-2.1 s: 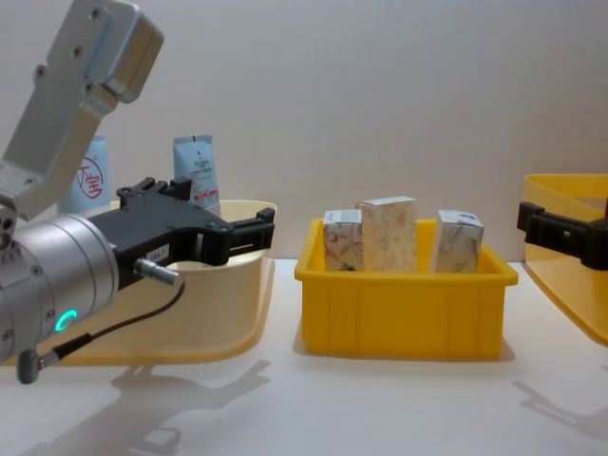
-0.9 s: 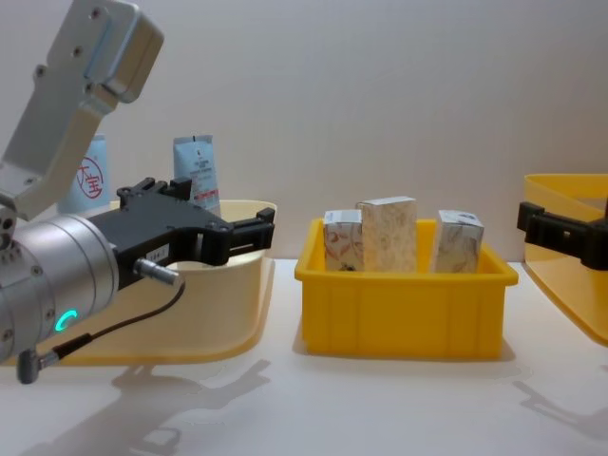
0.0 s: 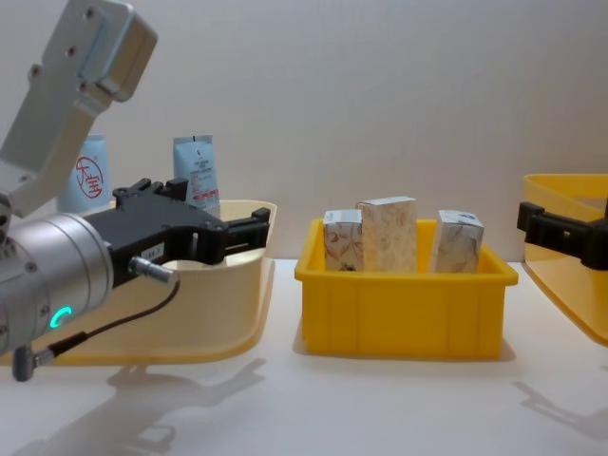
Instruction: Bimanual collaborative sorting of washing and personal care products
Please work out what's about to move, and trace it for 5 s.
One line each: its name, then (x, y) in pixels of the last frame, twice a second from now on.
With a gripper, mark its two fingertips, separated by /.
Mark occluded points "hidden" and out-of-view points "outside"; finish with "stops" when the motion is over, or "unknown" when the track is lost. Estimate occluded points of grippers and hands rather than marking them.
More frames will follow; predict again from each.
light blue and white cleanser tube: (199, 223) (199, 223) (199, 223) (199, 223) (199, 223) (200, 220) (202, 204) (204, 188) (221, 146) (252, 106) (320, 108)
left gripper: (265, 220)/(182, 188) (239, 218)/(158, 197) (221, 211)/(141, 200) (222, 201)/(145, 196) (231, 195)/(160, 193) (236, 187)/(173, 187) (230, 168)/(183, 169) (224, 149)/(193, 152) (238, 102)/(212, 107) (267, 56)/(244, 64) (336, 52)/(311, 61)

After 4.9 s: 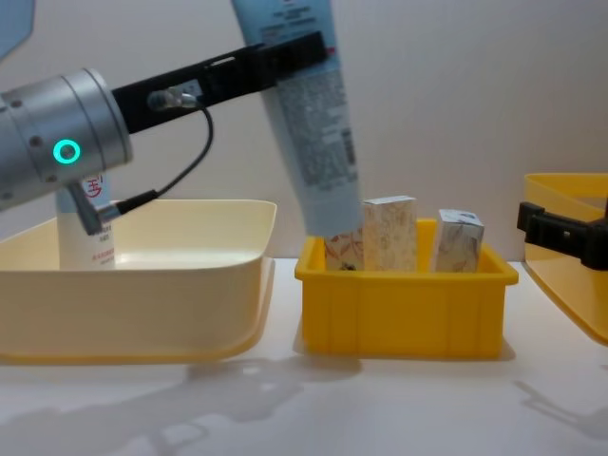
light blue and white cleanser tube: (308, 103) (370, 131) (381, 136) (392, 141) (399, 144) (400, 144) (400, 144) (397, 146) (393, 149) (396, 148) (428, 139)
left gripper: (322, 48)/(298, 57) (391, 70)/(363, 77) (404, 76)/(375, 82) (416, 82)/(388, 88) (424, 85)/(396, 91) (425, 85)/(396, 91) (425, 85)/(396, 91) (425, 85)/(396, 91) (428, 85)/(394, 91) (443, 81)/(387, 90) (451, 80)/(383, 89)
right gripper: (523, 216)/(606, 208) (523, 216)/(606, 208) (510, 208)/(586, 200) (498, 200)/(565, 192) (471, 197)/(530, 187) (420, 204)/(475, 189) (371, 215)/(426, 191) (339, 218)/(380, 197) (336, 213)/(362, 200) (339, 211)/(364, 199) (373, 199)/(398, 189)

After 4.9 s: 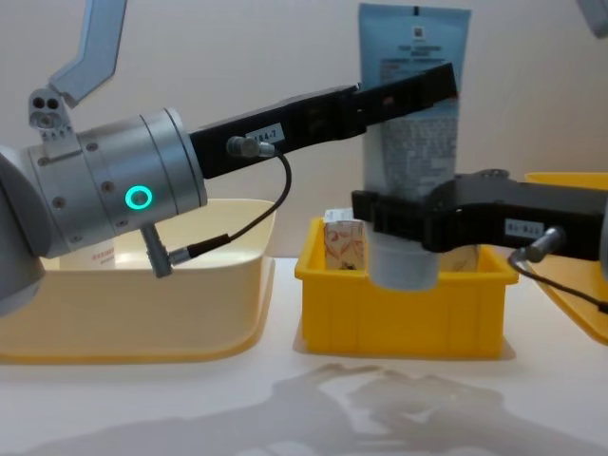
light blue and white cleanser tube: (409, 145) (502, 115) (578, 78) hidden hidden hidden hidden hidden hidden hidden hidden
right gripper: (355, 205)/(380, 195) (446, 174)/(469, 167) (538, 116)/(560, 112) outside outside outside outside outside outside outside outside

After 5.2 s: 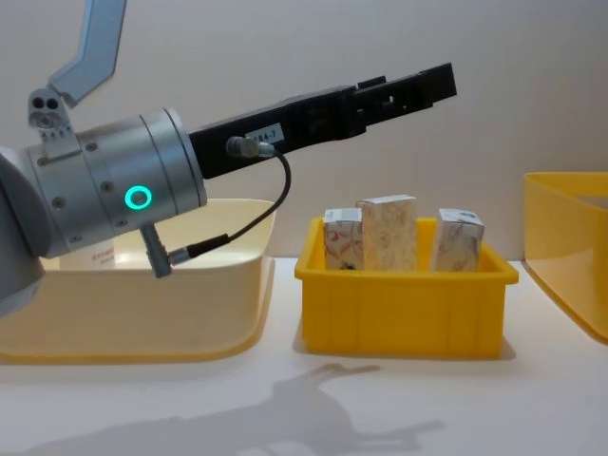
left gripper: (451, 80)/(383, 89) (437, 106)/(366, 109) (403, 158)/(329, 149) (359, 195)/(283, 176) (312, 215)/(232, 188) (279, 220)/(196, 188) (270, 220)/(185, 187) stops
right gripper: outside outside (579, 158)/(606, 159) (541, 197)/(606, 193) (522, 216)/(606, 208) (522, 216)/(606, 208) (517, 212)/(603, 203) (510, 205)/(597, 195) (478, 202)/(561, 193) (444, 209)/(523, 201) (432, 218)/(510, 210)

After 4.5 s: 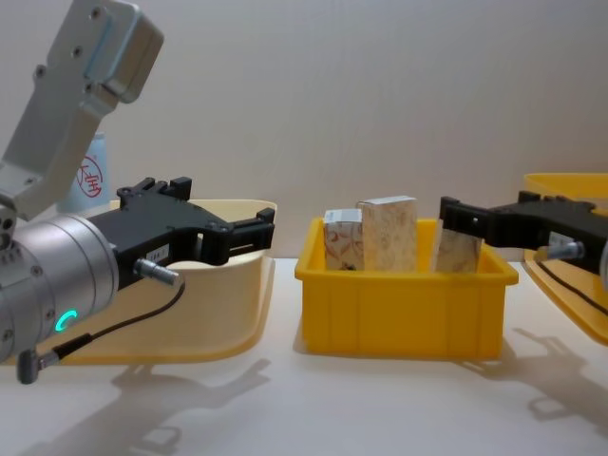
white carton with grey floral pattern: (455, 265) (455, 265) (455, 265) (454, 259) (453, 249) (452, 239) (463, 170) (528, 95) hidden hidden hidden
right gripper: (444, 209)/(523, 201) (432, 218)/(510, 210) (421, 227)/(498, 218) (420, 226)/(490, 217) (426, 217)/(484, 211) (433, 208)/(479, 205) (449, 141)/(492, 138) (517, 62)/(558, 59) outside outside outside

